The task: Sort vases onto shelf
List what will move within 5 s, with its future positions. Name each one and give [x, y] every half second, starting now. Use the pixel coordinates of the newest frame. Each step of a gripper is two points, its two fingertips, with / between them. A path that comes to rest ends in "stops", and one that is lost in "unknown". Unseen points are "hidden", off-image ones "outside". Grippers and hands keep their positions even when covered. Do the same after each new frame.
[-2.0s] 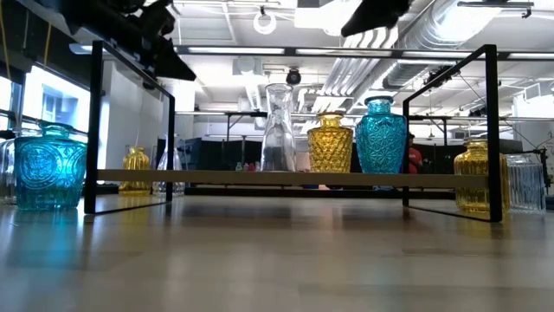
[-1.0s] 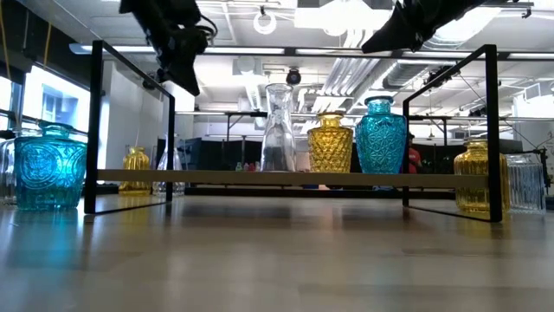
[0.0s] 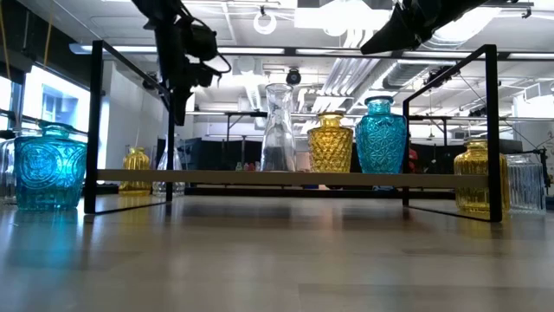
clear faceted conical vase: [170, 167] [170, 167] [170, 167] [171, 156] [179, 145] [199, 136] [218, 127] [222, 127] [219, 129] [217, 131] [212, 131]
robot's left gripper: [178, 122]/[181, 123] [170, 132]/[172, 134] [171, 136]/[172, 137] [171, 132]/[171, 132] [183, 95]/[183, 95] [212, 67]/[212, 67] [218, 89]/[217, 89] [223, 88]/[222, 89] [220, 91]/[220, 92] [216, 96]/[215, 97] [214, 96]/[209, 98]

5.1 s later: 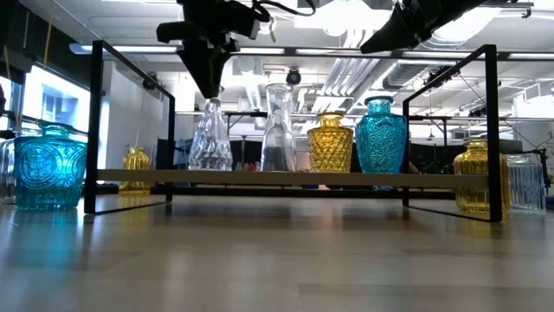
robot's left gripper: [214, 96]/[209, 97] [222, 73]/[218, 73] [199, 84]/[199, 84] [209, 90]/[209, 90] [218, 52]/[218, 52] [209, 29]/[209, 29] [205, 42]/[205, 42] stops
robot's right gripper: [361, 50]/[361, 50] [361, 50]/[361, 50] [361, 49]/[361, 49] [361, 49]/[361, 49] [365, 34]/[365, 34] [404, 35]/[404, 35] [480, 21]/[475, 31] outside outside outside outside

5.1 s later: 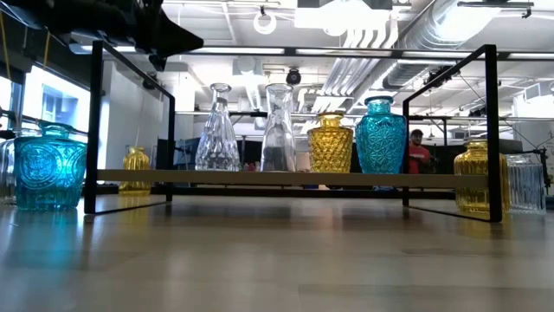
blue cylindrical bottle vase: hidden hidden hidden [500, 44] [391, 41] [376, 88] [387, 124] [390, 129] [390, 134] [387, 134] [385, 136]
robot's right gripper: outside outside outside outside outside/[392, 10] [371, 59]/[367, 65] [387, 92]/[382, 95] [392, 98]/[387, 101] [392, 102]/[388, 104] [387, 102]/[384, 104] [386, 103]/[383, 105]

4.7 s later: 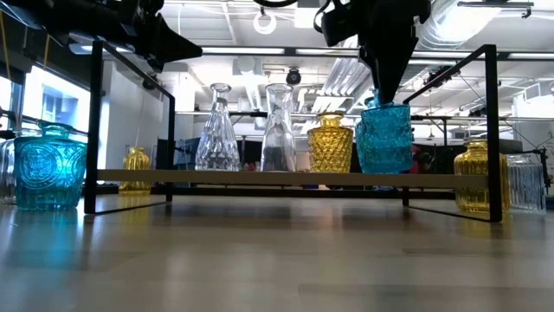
robot's left gripper: [203, 51]/[203, 51] [203, 51]/[203, 51] [203, 52]/[203, 52] [203, 52]/[203, 52] [203, 52]/[203, 52] [203, 52]/[203, 52] [203, 52]/[203, 52] [200, 59]/[200, 59] [158, 95]/[158, 95] [143, 129]/[145, 130] [136, 142]/[138, 144]
robot's right gripper: [386, 104]/[383, 105] [389, 98]/[385, 101] [360, 85]/[359, 88] [371, 102]/[370, 102] [378, 103]/[378, 103] [381, 65]/[381, 65] [463, 14]/[463, 14] [469, 36]/[469, 37] [446, 20]/[445, 21] [440, 13]/[439, 13] [440, 13]/[439, 13]

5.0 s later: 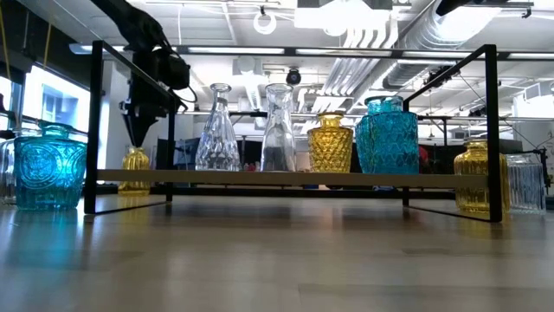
yellow paneled bottle vase: [136, 171] [135, 163] [149, 112] [207, 41] [275, 40] [316, 88] [328, 114] [328, 125] [323, 131] stops
robot's left gripper: [136, 142]/[138, 144] [135, 149]/[135, 149] [145, 91]/[145, 91] [190, 10]/[190, 10] outside [299, 62]/[299, 62] [314, 79]/[314, 79] [316, 87]/[314, 87] [317, 81]/[314, 82] [295, 98]/[295, 98] [321, 115]/[321, 115]

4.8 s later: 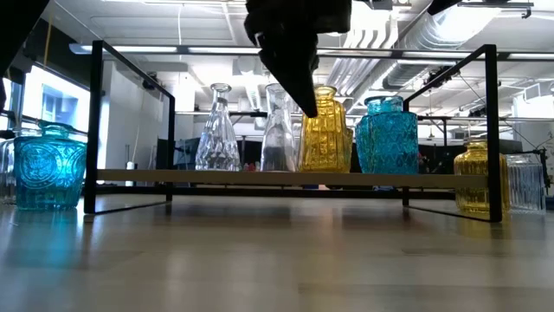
yellow paneled bottle vase: [324, 131] [326, 132] [330, 133] [335, 133] [339, 134] stops
robot's left gripper: [312, 116]/[312, 116] [327, 116]/[327, 116] [312, 130]/[312, 130] [325, 126]/[325, 126] [329, 123]/[329, 123] [340, 29]/[340, 29] outside outside outside stops
robot's right gripper: [431, 12]/[430, 12] [431, 12]/[430, 12] [431, 12]/[430, 12] [431, 12]/[430, 13] [431, 12]/[430, 12] [431, 13]/[431, 13] [441, 6]/[441, 7] outside outside outside outside

